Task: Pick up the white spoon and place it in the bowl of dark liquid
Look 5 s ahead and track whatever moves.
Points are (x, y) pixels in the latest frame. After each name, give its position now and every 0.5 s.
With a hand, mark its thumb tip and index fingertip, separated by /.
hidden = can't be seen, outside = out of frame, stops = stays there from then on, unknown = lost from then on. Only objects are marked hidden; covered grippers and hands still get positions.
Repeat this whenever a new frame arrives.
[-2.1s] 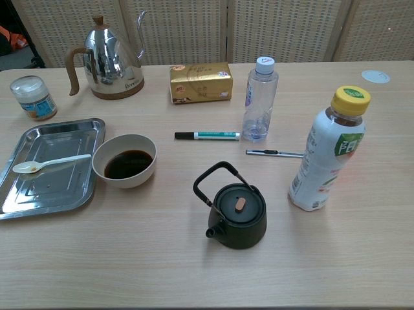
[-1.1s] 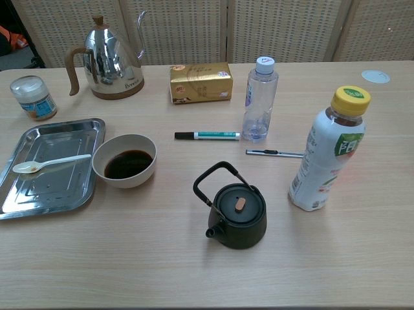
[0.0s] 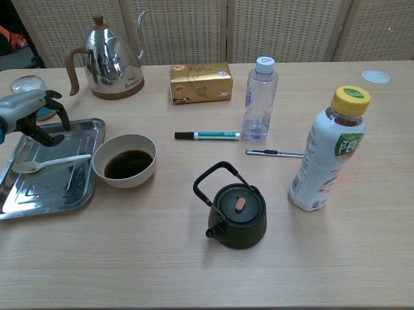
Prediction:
white plastic spoon: (49, 163) (49, 163) (49, 163) (50, 163) (50, 163) (50, 156) (50, 145) (58, 121) (92, 115) (122, 138) (131, 144)
robot hand: (63, 137)/(69, 129) (68, 147)/(73, 140) (76, 153)/(81, 146) (82, 157)/(86, 152) (85, 160)/(87, 155) (79, 155)/(83, 149) (76, 145)/(80, 139) (80, 116)/(84, 109) (97, 99)/(101, 92) (125, 123)/(129, 115) (135, 129)/(138, 122)

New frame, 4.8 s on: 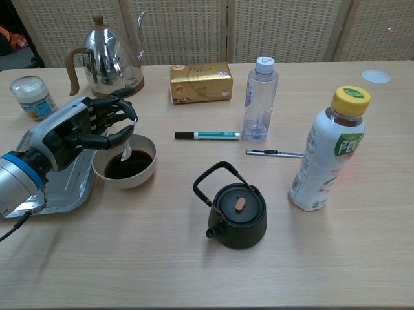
white plastic spoon: (129, 143) (135, 146) (149, 148) (151, 154) (134, 155) (143, 151) (149, 153) (138, 149) (151, 148) (148, 152) (147, 150)
robot hand: (133, 127)/(136, 120) (138, 130)/(141, 124) (153, 134)/(156, 128) (154, 144)/(157, 137) (136, 141)/(138, 134) (147, 136)/(150, 130) (153, 142)/(156, 135) (140, 134)/(143, 128) (158, 135)/(160, 128) (148, 140)/(151, 134) (149, 135)/(152, 129)

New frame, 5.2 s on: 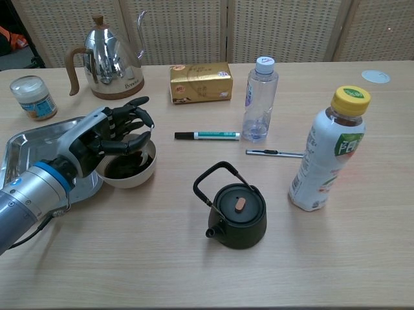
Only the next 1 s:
robot hand: (149, 133)/(152, 127) (150, 135)/(148, 125) (107, 119)/(104, 93)

